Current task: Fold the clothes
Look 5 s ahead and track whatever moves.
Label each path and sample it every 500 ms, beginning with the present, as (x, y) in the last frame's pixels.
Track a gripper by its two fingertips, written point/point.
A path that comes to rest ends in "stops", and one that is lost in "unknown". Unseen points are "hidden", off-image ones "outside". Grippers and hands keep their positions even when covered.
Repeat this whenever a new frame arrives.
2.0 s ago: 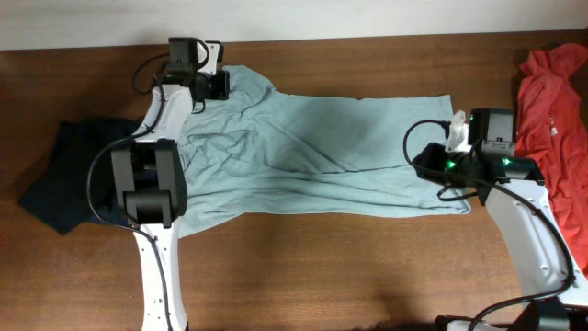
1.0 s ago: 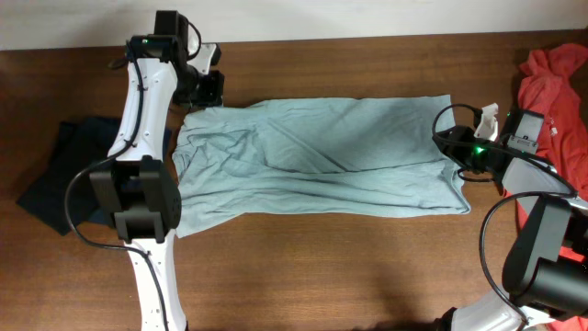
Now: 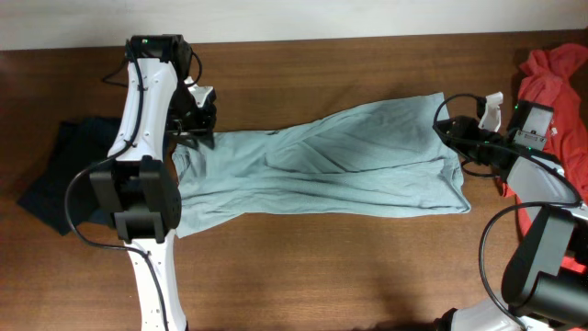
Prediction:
light blue t-shirt: (323, 166) (323, 166) (323, 166) (323, 167) (323, 167) (322, 169) (319, 170) (317, 172) (311, 176) stops
robot's left gripper: (200, 148)/(213, 147) (199, 135)/(219, 134) (207, 128)/(229, 128) (207, 128)/(229, 128) (213, 131)/(234, 131) (215, 131)/(237, 132) (215, 132)/(237, 133) (215, 132)/(237, 133) (214, 136)/(236, 137) (211, 144)/(233, 144) (198, 135)/(218, 136)
robot's right gripper: (434, 125)/(443, 132) (441, 117)/(452, 124) (447, 87)/(459, 97) (433, 90)/(451, 101) (428, 92)/(439, 97) (438, 103)/(438, 103) (462, 86)/(462, 86) (462, 118)/(463, 119) (472, 147)/(472, 147) (475, 154)/(478, 154) (461, 153)/(474, 158)

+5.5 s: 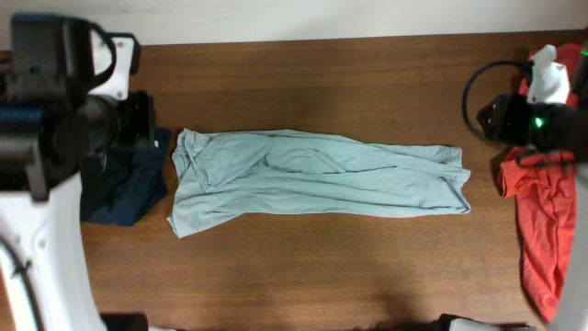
robot's left gripper: (127, 115)/(152, 116) (175, 155)/(209, 155) (194, 157)/(218, 157) (206, 168)/(206, 168) (196, 154)/(196, 154) (198, 170)/(201, 171) (187, 162)/(208, 165) (213, 174)/(216, 175) (218, 174)/(218, 174) (226, 177)/(231, 178) (231, 153)/(231, 153)
robot's right gripper: (476, 114)/(498, 120) (438, 156)/(467, 166) (430, 168)/(457, 178) (430, 167)/(457, 178) (430, 167)/(457, 177) (430, 164)/(457, 174) stops

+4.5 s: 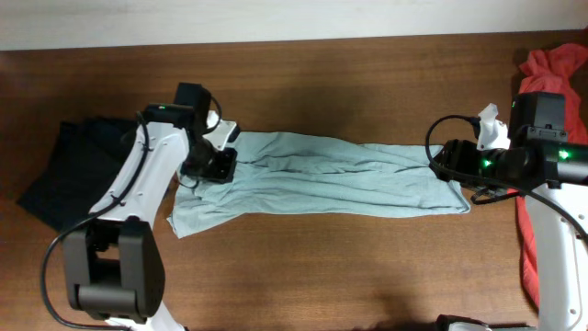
robot's left gripper: (226, 177)/(231, 178) (231, 153)/(231, 153) (244, 181)/(244, 181) (249, 184)/(249, 184) (225, 159)/(225, 159) (238, 178)/(238, 178) (244, 196)/(244, 196) (237, 171)/(238, 171) (223, 163)/(240, 165) (229, 164)/(238, 165) (229, 167)/(238, 168)

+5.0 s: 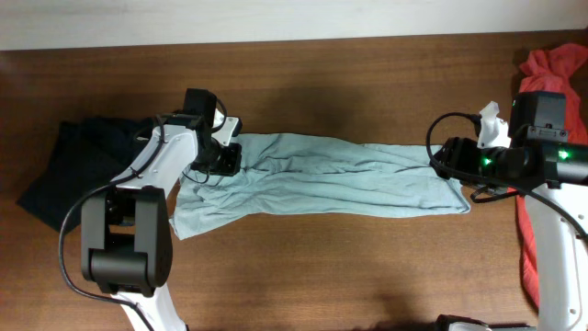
robot's left gripper: (230, 167)/(238, 168) (232, 169)/(232, 169) (243, 159)/(243, 159) (271, 189)/(271, 189) (254, 191)/(257, 192) (236, 173)/(236, 174) (232, 178)/(232, 178) (229, 204)/(229, 204) (228, 177)/(235, 178) (216, 182)/(228, 182) (219, 198)/(219, 198)

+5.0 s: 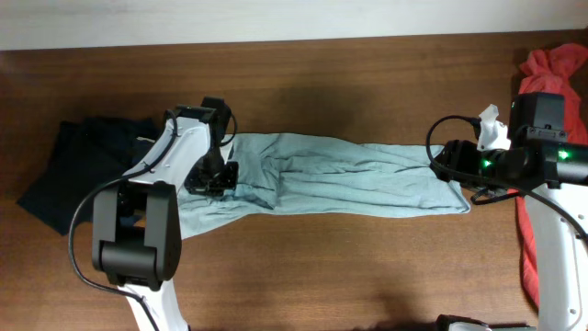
robot's left gripper: (219, 200)/(219, 200) (210, 200)/(212, 200) (217, 180)/(221, 180) (239, 184)/(239, 184) (253, 212)/(253, 212) (217, 185)/(219, 185) (195, 167)/(205, 165) (183, 163)/(194, 160) (194, 165)/(194, 165) (184, 147)/(184, 147) (180, 140)/(185, 139)

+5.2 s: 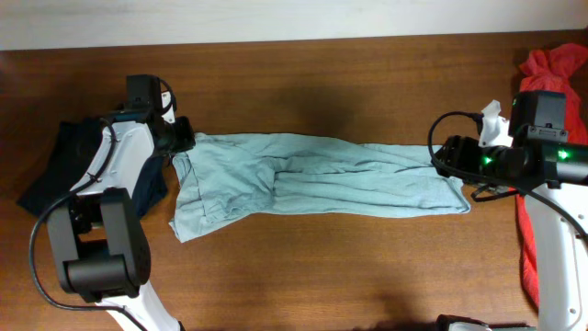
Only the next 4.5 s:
robot's left gripper: (177, 145)/(189, 141) (204, 146)/(211, 146) (212, 161)/(218, 160) stops
robot's right gripper: (433, 158)/(462, 169) (432, 149)/(457, 160) (455, 149)/(478, 161) (436, 172)/(456, 184) (427, 164)/(443, 180) (429, 165)/(439, 176) (444, 163)/(444, 163) (431, 166)/(447, 181) (434, 170)/(443, 183) (444, 182)/(444, 183)

